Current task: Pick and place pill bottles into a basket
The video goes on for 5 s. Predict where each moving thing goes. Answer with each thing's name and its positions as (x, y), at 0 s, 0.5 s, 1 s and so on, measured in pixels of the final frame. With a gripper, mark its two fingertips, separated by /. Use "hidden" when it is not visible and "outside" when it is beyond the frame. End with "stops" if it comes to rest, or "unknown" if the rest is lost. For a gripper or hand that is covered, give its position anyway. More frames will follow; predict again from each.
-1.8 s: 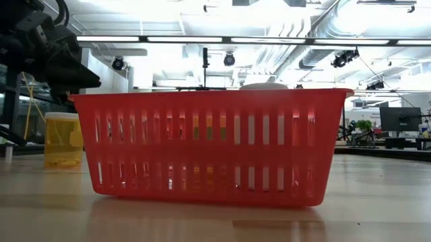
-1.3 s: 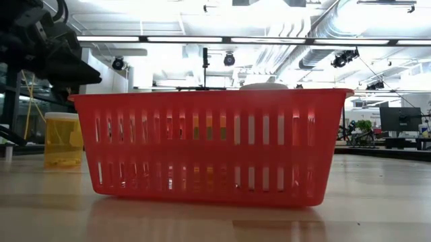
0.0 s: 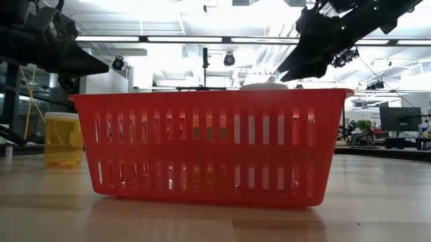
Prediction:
robot's left gripper: (108, 70)/(108, 67) (107, 72)/(107, 70) (106, 76)/(106, 72) (106, 79)/(105, 75) (104, 80)/(104, 79) (105, 82)/(105, 80) (105, 83)/(105, 79) (105, 82)/(105, 80) (104, 83)/(104, 81) stops
robot's right gripper: (278, 71)/(281, 80) (252, 98)/(255, 105) (231, 113)/(236, 117) (207, 114)/(216, 117) (200, 118)/(209, 121) (202, 131)/(208, 132) (199, 137)/(207, 137) (200, 140)/(208, 140) stops

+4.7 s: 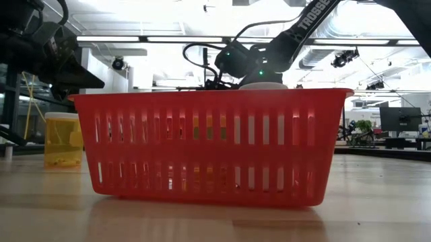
amber pill bottle: hidden hidden hidden hidden hidden (170, 60) (163, 30) (162, 0) (160, 0) (158, 30) (156, 53)
robot's right gripper: (202, 140)/(206, 140) (202, 140)/(207, 140) (201, 139)/(206, 139) (198, 121)/(203, 123) (178, 86)/(183, 92) (164, 55)/(169, 64) (154, 22)/(160, 38) outside/(159, 9) outside (136, 18)/(152, 45) (135, 51)/(153, 72)

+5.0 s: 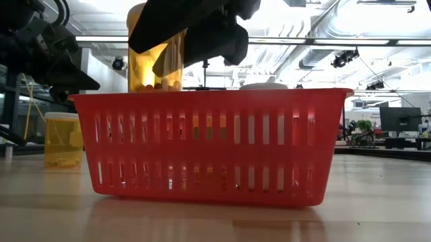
amber pill bottle: (156, 53) (149, 72) (144, 93) (146, 105) (149, 112) (150, 128) (150, 135) (148, 136) stops
white pill bottle: (263, 137) (263, 137) (263, 137) (267, 136) (271, 135) (273, 135) (274, 135) stops
amber pill bottle with green label: (211, 143) (211, 143) (211, 143) (220, 143) (234, 143) (236, 143) (239, 143) (243, 143) stops
robot's right gripper: (135, 51)/(153, 72) (120, 66)/(143, 87) (118, 86)/(142, 103) (122, 102)/(146, 116) (123, 111)/(147, 124) (124, 113)/(151, 128) (124, 113)/(153, 131) (120, 108)/(153, 130) (117, 100)/(152, 130) (118, 62)/(151, 103) (121, 15)/(152, 62)

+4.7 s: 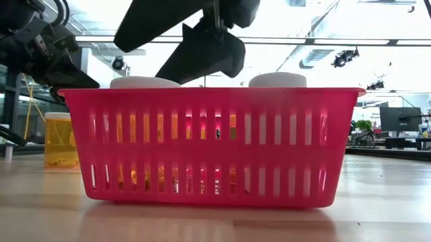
robot's right gripper: (120, 50)/(151, 90) outside/(154, 44) (172, 53)/(190, 71) (191, 87)/(202, 97) (191, 109)/(195, 111) (189, 126)/(193, 125) (189, 138)/(193, 136) (191, 138)/(195, 138) stops

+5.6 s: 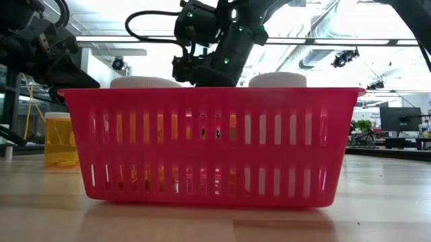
amber pill bottle: (197, 142) (197, 142) (197, 138) (194, 120) (192, 102) (189, 78) (185, 52) (182, 38) (182, 37) (188, 44) (194, 71)
robot's right gripper: (193, 139)/(197, 139) (193, 139)/(197, 139) (191, 137)/(196, 138) (187, 111)/(194, 116) (184, 89)/(192, 99) (182, 75)/(190, 90) (174, 18)/(181, 46) (167, 22)/(176, 47) (168, 24)/(177, 50) (173, 33)/(181, 58) (177, 60)/(187, 81)

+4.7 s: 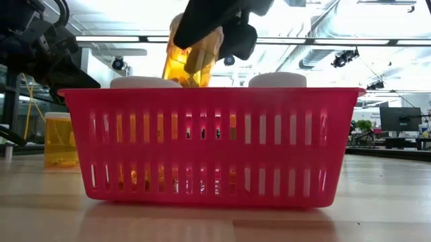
amber pill bottle: (192, 56) (195, 83) (197, 104) (198, 116) (198, 119) (196, 125) (194, 133) (191, 142) stops
robot's right gripper: (177, 50)/(185, 72) (174, 65)/(182, 84) (181, 93)/(187, 107) (180, 100)/(187, 113) (180, 99)/(188, 114) (182, 94)/(189, 115) (162, 57)/(175, 88) outside outside (273, 25)/(274, 31) (284, 56)/(284, 63)

